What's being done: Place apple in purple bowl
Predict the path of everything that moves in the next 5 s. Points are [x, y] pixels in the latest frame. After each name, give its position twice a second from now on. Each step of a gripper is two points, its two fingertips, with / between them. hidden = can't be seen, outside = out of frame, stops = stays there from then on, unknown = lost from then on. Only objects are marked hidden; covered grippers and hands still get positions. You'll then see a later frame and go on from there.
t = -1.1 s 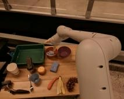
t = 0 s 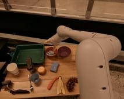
robot's right gripper: [46, 43]/[55, 50] [46, 43]/[55, 50] [46, 44]/[55, 50] [42, 51]/[52, 57] [42, 53]/[52, 58] [38, 56]/[49, 60] [38, 60]/[49, 64] [38, 60]/[49, 64] [38, 62]/[49, 65] [37, 65]/[48, 68] [37, 68]/[48, 71]

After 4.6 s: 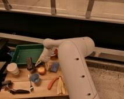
yellow-red apple: [41, 70] [41, 70] [42, 70] [43, 68] [50, 60] [53, 56] [56, 54] [60, 49] [64, 46] [67, 48] [67, 50]
robot's right gripper: [37, 65]/[48, 69] [37, 68]/[48, 72] [40, 70]/[45, 71] [43, 68]/[44, 69] [51, 61]/[51, 61] [58, 54]/[59, 54] [58, 54]/[58, 54] [61, 50]/[61, 50] [65, 45]/[66, 46] [68, 48]/[68, 49] [66, 48]/[68, 52]

